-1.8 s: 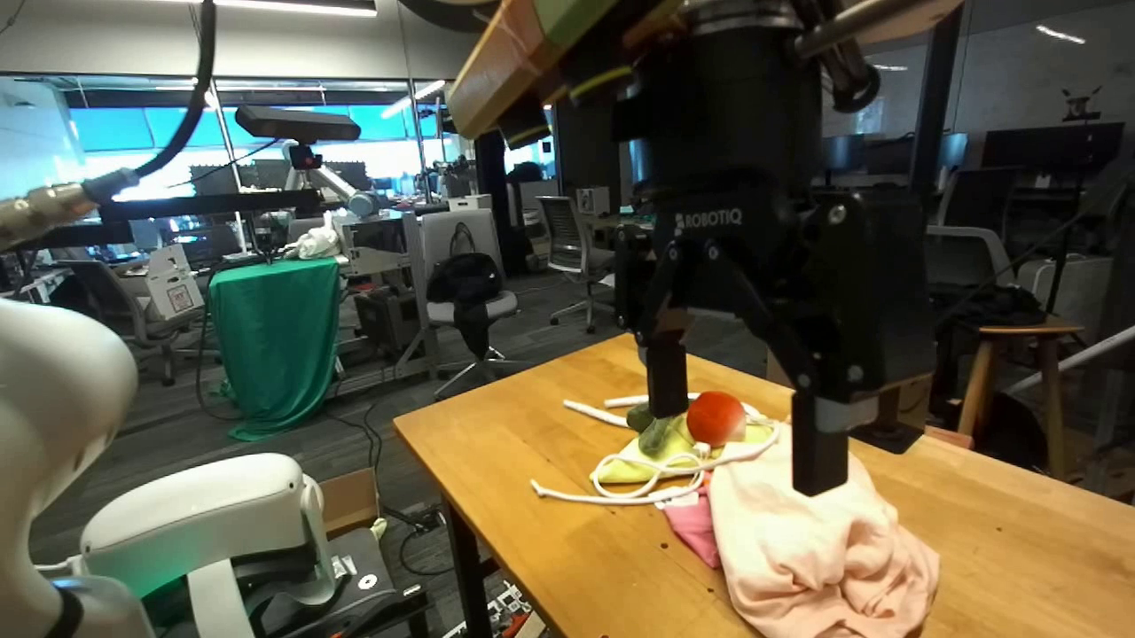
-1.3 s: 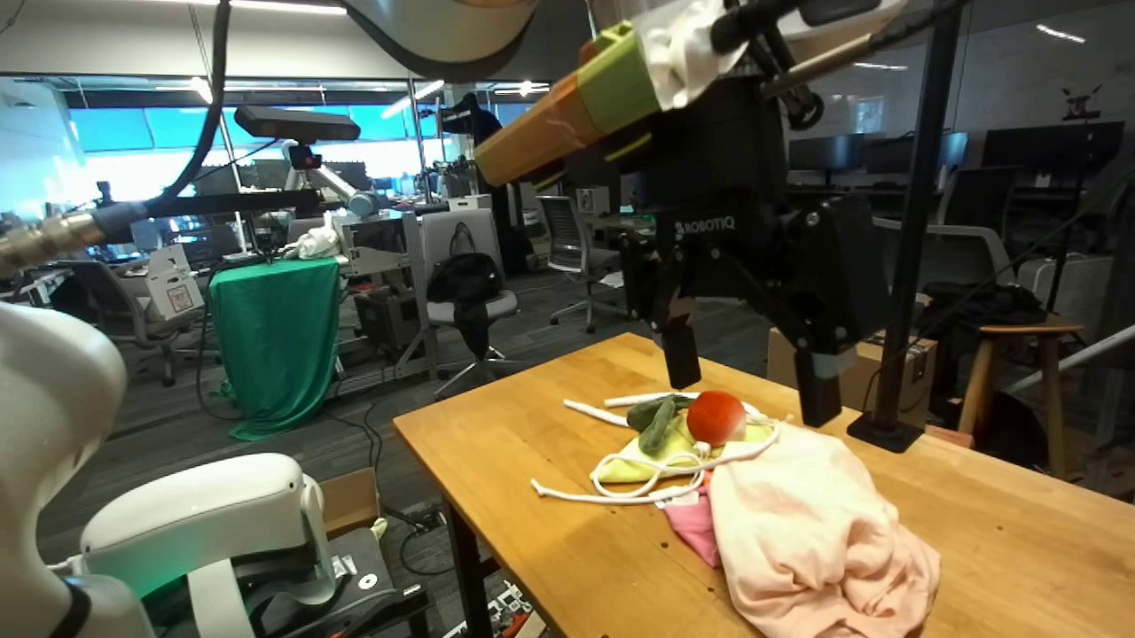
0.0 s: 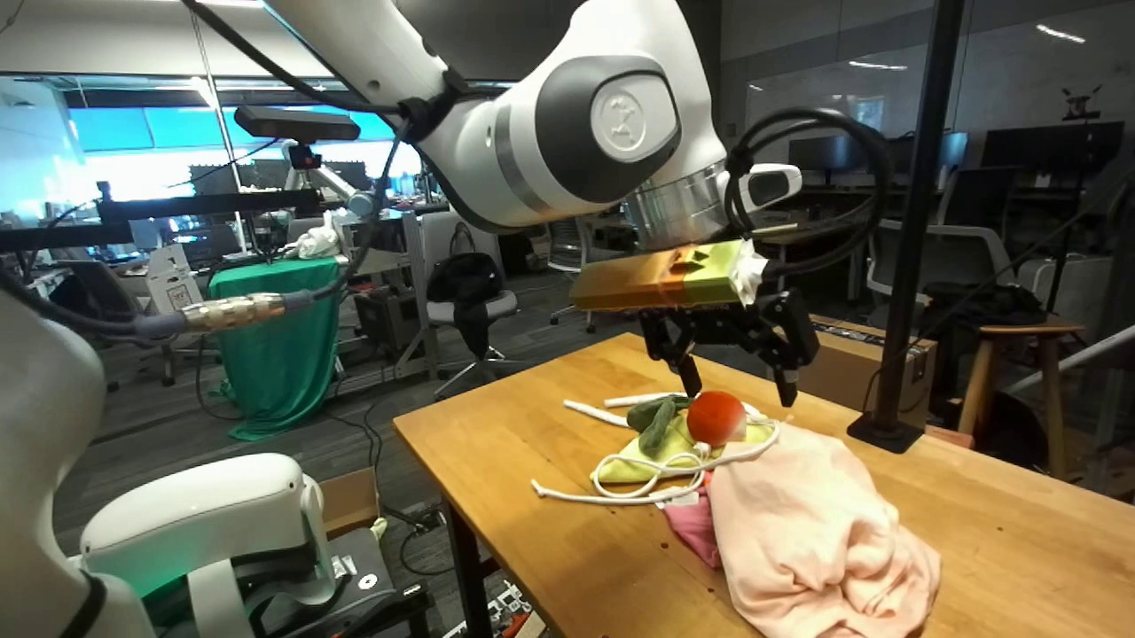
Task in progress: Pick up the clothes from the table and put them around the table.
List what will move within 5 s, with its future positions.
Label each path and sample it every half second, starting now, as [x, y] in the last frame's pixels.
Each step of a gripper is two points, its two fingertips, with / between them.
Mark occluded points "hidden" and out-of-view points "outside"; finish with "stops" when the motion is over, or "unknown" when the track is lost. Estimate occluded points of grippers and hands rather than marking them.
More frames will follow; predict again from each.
red radish plush toy with green leaves: [693, 422] [693, 422] [693, 422] [693, 422] [693, 422] [700, 420] [713, 416] [726, 411] [735, 384] [744, 342] [784, 331]
gripper: [788, 399]/[699, 393] [789, 393]/[710, 392] [744, 382]/[676, 380] [718, 385]/[656, 380] [725, 400]/[664, 395] [744, 420]/[683, 415] [743, 425]/[711, 422] [755, 415]/[744, 414] [766, 383]/[755, 383] [770, 329]/[759, 330] [801, 319]/[789, 320]

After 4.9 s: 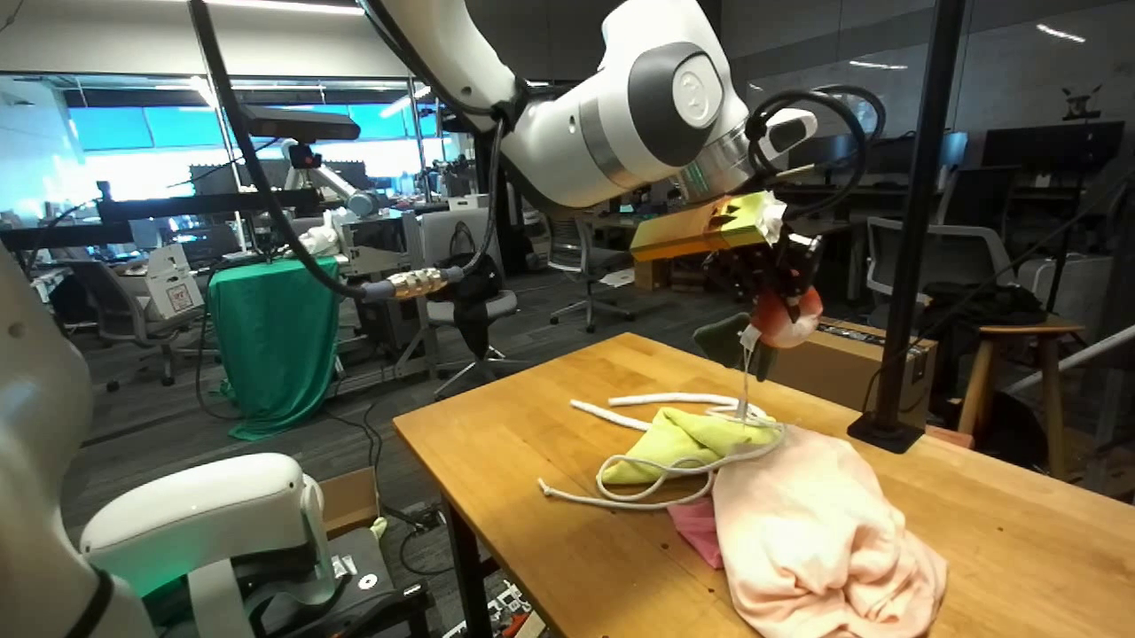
red radish plush toy with green leaves: [764, 326] [909, 363] [1044, 410] [1117, 461] hidden hidden hidden hidden hidden hidden hidden
gripper: [794, 318]/[782, 318] [906, 345]/[891, 345] [1111, 406]/[1085, 403] outside outside outside outside outside outside/[1067, 466] [1005, 475]/[909, 449] [869, 445]/[796, 428]

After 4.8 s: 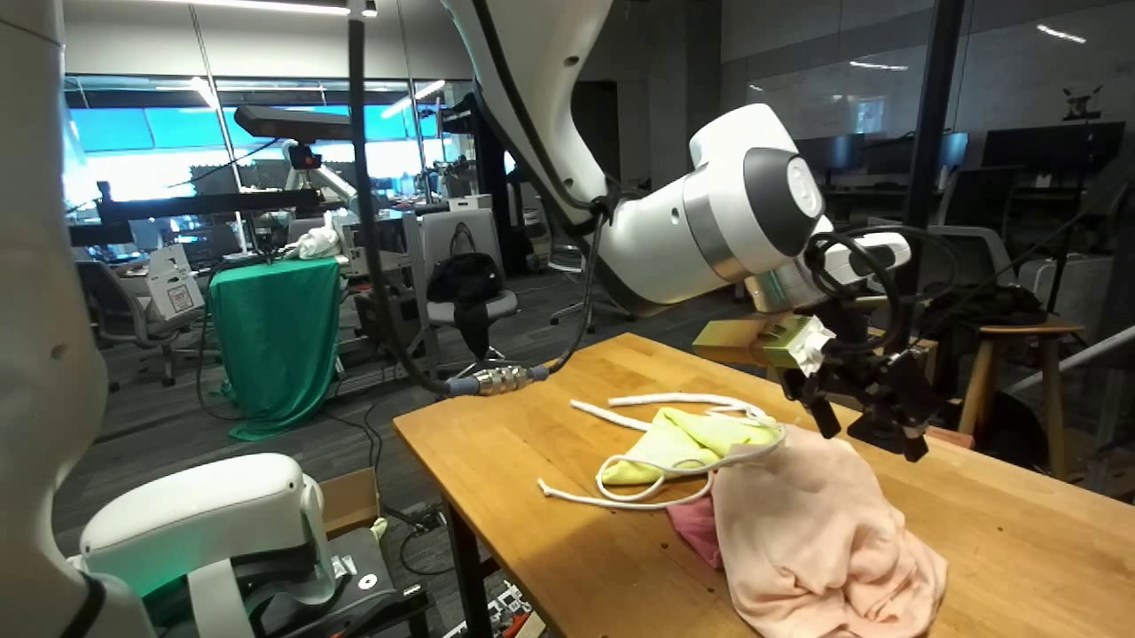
thin white rope: [665, 473] [665, 473] [665, 473] [665, 473] [665, 473] [665, 473] [665, 474] [666, 476] [671, 477] [684, 465] [703, 431]
gripper: [917, 454]/[836, 435] [820, 444]/[756, 423] [758, 453]/[714, 420] [725, 461]/[694, 424] [707, 479]/[681, 441] [690, 489]/[666, 451] [678, 494]/[656, 458] [678, 495]/[667, 476] [684, 491]/[683, 488] [703, 474]/[702, 473] [719, 407]/[718, 406]

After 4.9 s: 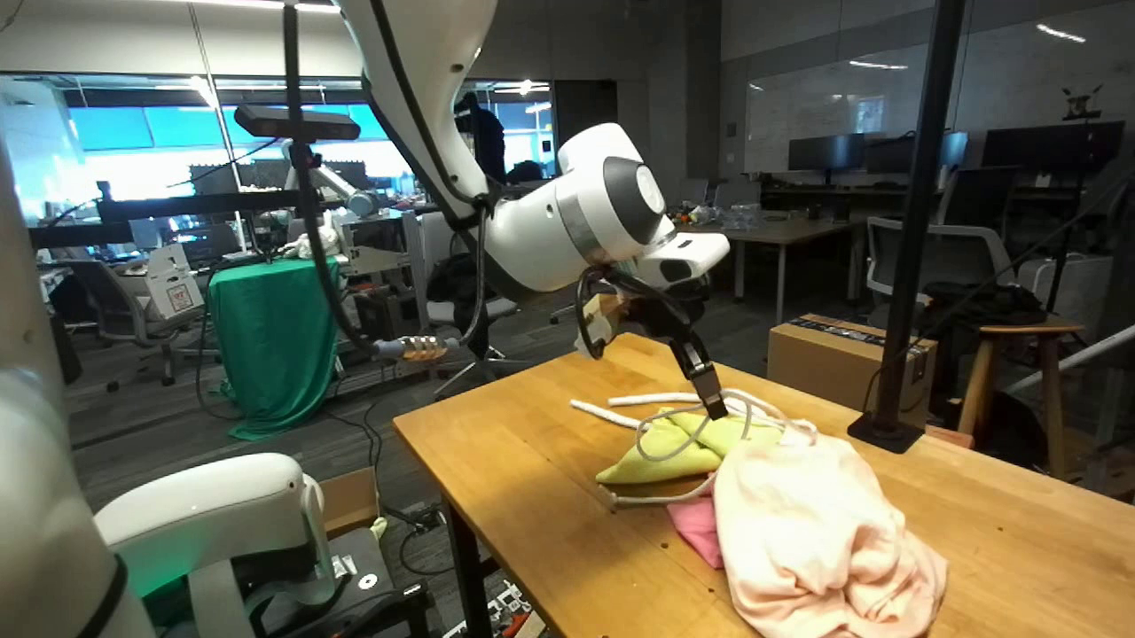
thin white rope: [702, 436] [705, 403] [685, 393] [639, 408] [622, 410] [621, 411] [621, 419] [621, 428] [620, 437] [619, 445] [617, 452]
gripper: [720, 416]/[719, 414] [712, 361]/[711, 359] [663, 350]/[662, 348] [590, 374]/[589, 373] [560, 368]/[559, 366] [565, 376]/[563, 374] [539, 392]/[537, 390] [550, 421]/[547, 420] [573, 410]/[571, 409] [570, 418]/[568, 416] [588, 444]/[572, 428]

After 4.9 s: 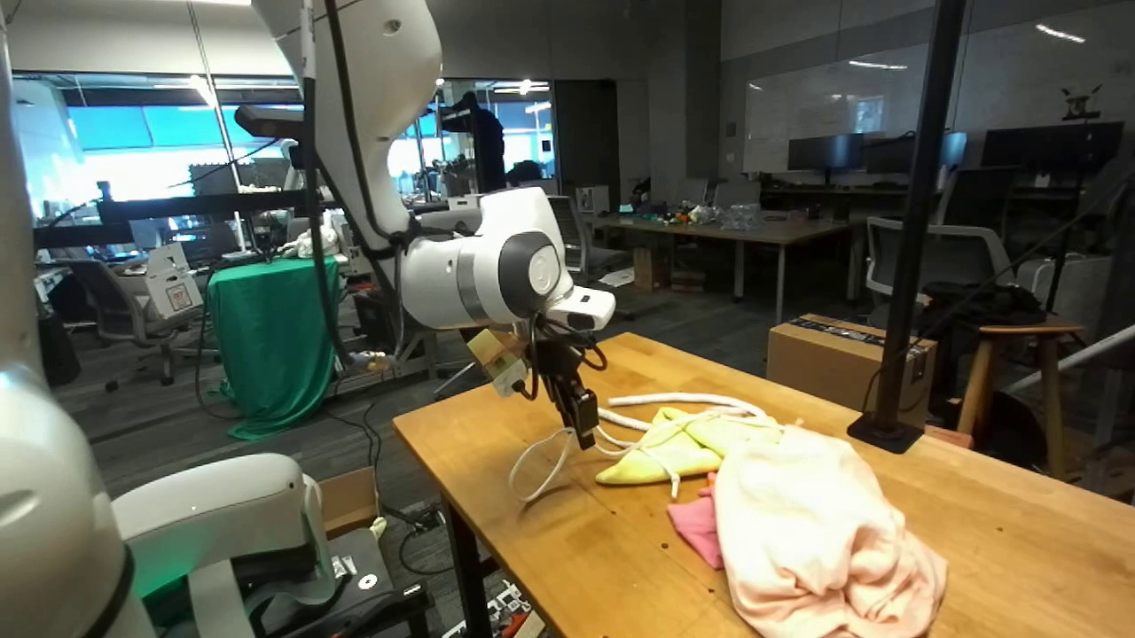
peach garment: [821, 541] [821, 541] [821, 541] [821, 541] [821, 541] [821, 541] [821, 541] [822, 541] [830, 544] [840, 537] [851, 521]
gripper: [587, 442]/[573, 428] [583, 450]/[558, 427] [576, 440]/[546, 426] [654, 395]/[611, 401] [709, 399]/[655, 407] [752, 423]/[688, 426] [776, 440]/[708, 441] [808, 457]/[740, 455] [819, 469]/[789, 468] [833, 481]/[827, 480] [872, 446]/[866, 446]

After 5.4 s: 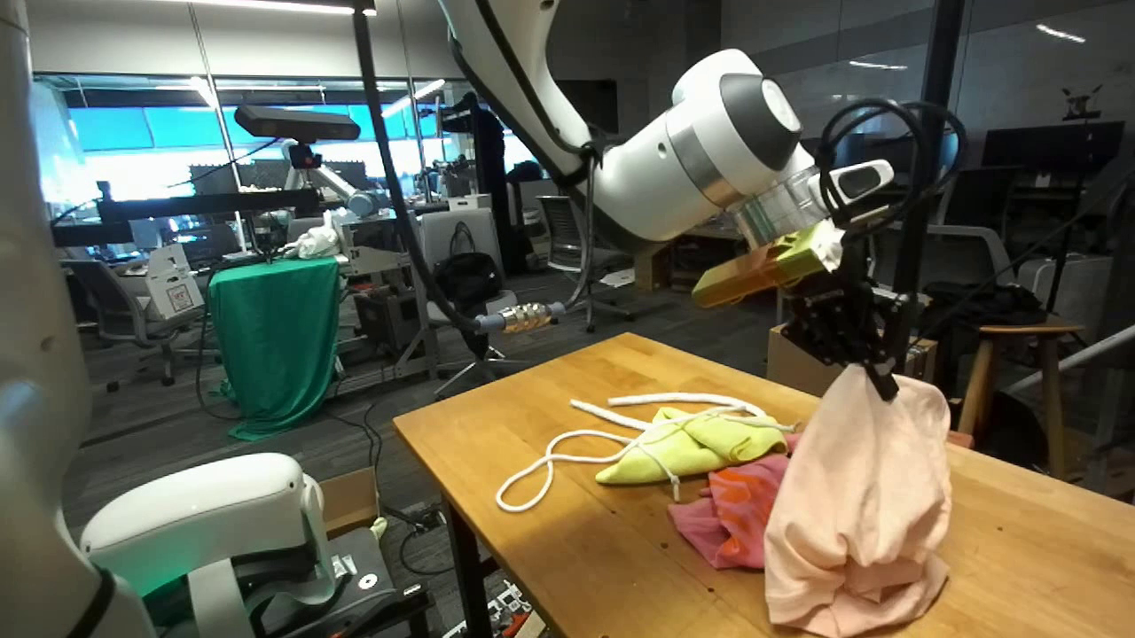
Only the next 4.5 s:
peach garment: [860, 509] [862, 452] [862, 429] [907, 434] [999, 455] [1071, 485] [1087, 552] [1085, 577] stops
gripper: [891, 394]/[885, 395] [903, 333]/[896, 334] [908, 309]/[902, 311] [958, 321]/[951, 323] [1074, 338]/[1067, 341] outside outside outside outside/[1113, 394] [1050, 385]/[970, 398]

